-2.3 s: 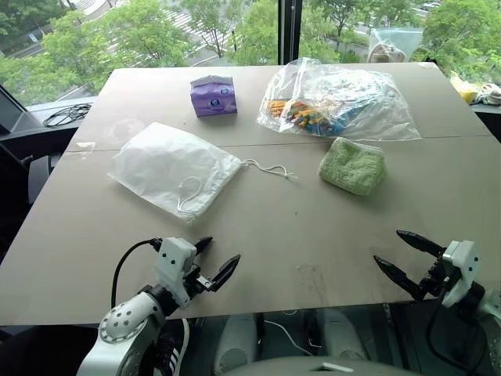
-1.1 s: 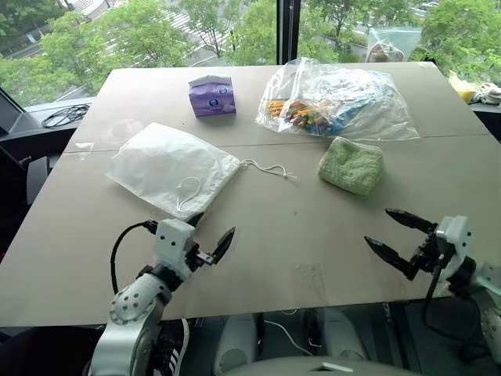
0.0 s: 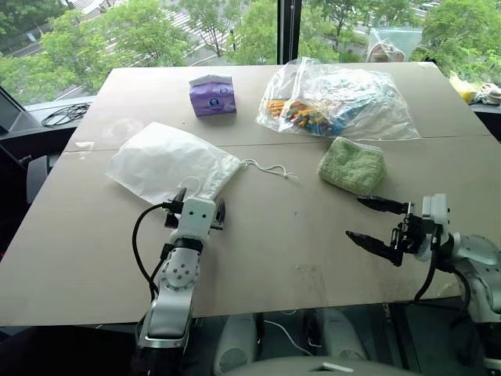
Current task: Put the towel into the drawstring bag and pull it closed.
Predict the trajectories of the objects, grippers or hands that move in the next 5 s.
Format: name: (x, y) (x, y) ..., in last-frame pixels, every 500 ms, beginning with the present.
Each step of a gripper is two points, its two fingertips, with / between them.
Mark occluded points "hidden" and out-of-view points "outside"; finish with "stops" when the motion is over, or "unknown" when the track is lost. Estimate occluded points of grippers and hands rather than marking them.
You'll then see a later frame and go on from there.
white drawstring bag: (174, 170) (168, 166) (168, 165) (164, 161) (161, 155) (178, 146) (182, 144) (182, 146) (191, 145) (191, 142) (233, 142)
green towel: (352, 166) (352, 166) (352, 166) (352, 166) (352, 166) (352, 166) (355, 164) (358, 162) (362, 163) (305, 175) (272, 189)
left gripper: (186, 187)/(222, 199) (181, 187)/(205, 193) (178, 188)/(204, 196) (175, 184)/(192, 190) (172, 174)/(176, 175) (172, 150)/(176, 151) (173, 146)/(177, 147) (174, 147)/(178, 148) (192, 145)/(196, 146) (207, 139)/(209, 141) (230, 146)/(233, 149)
right gripper: (345, 232)/(357, 197) (345, 231)/(357, 199) (344, 231)/(358, 199) (345, 231)/(359, 200) (344, 216)/(362, 188) (332, 185)/(354, 158) (335, 174)/(352, 155) (343, 168)/(352, 159) (349, 168)/(354, 162) (304, 183)/(307, 176) (272, 197)/(276, 190)

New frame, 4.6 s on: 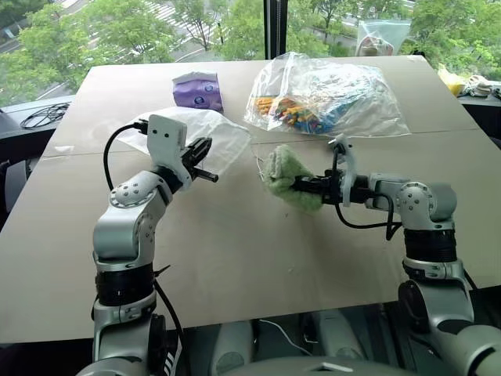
white drawstring bag: (190, 142) (231, 139) (220, 125) (213, 135) (222, 146) (260, 133) (267, 138) (270, 147) (273, 156) (271, 158) (264, 157)
green towel: (290, 179) (272, 187) (272, 176) (268, 164) (271, 159) (281, 148) (287, 136) (282, 145) (277, 154) (274, 155) (269, 155)
left gripper: (209, 138)/(211, 140) (233, 148)/(235, 150) (245, 155)/(247, 158) (258, 161)/(260, 164) (275, 162)/(277, 165) (294, 163)/(296, 165) (303, 154)/(304, 156) (293, 142)/(295, 145) (284, 131)/(285, 134) (279, 128)/(281, 131) (270, 125)/(273, 127)
right gripper: (292, 186)/(295, 179) (272, 195)/(275, 187) (272, 181)/(275, 174) (266, 165)/(268, 158) (268, 163)/(270, 157) (282, 153)/(286, 146) (294, 148)/(302, 138) (308, 169)/(323, 155) (322, 189)/(343, 173) (319, 184)/(330, 165) (323, 172)/(325, 169)

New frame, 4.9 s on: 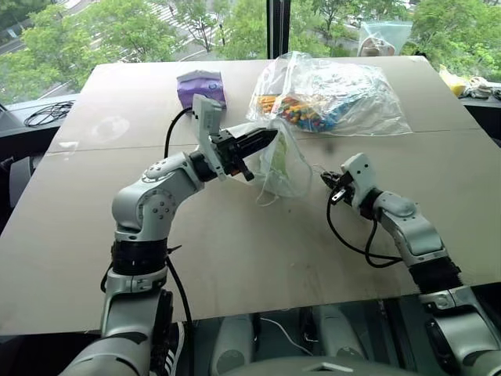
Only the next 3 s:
white drawstring bag: (265, 157) (260, 157) (257, 156) (255, 155) (257, 142) (262, 127) (261, 140)
green towel: (270, 154) (267, 157) (266, 159) (265, 159) (264, 140) (265, 131) (265, 144)
left gripper: (276, 129)/(278, 132) (245, 107)/(255, 110) (245, 164)/(259, 176) (254, 185)/(261, 193) (209, 144)/(212, 146) (110, 117)/(114, 118) (85, 138)/(88, 138)
right gripper: (321, 175)/(323, 172) (330, 158)/(332, 156) (324, 157)/(326, 154) (323, 155)/(325, 153) (350, 128)/(353, 126) (397, 103)/(401, 102) (414, 129)/(418, 128)

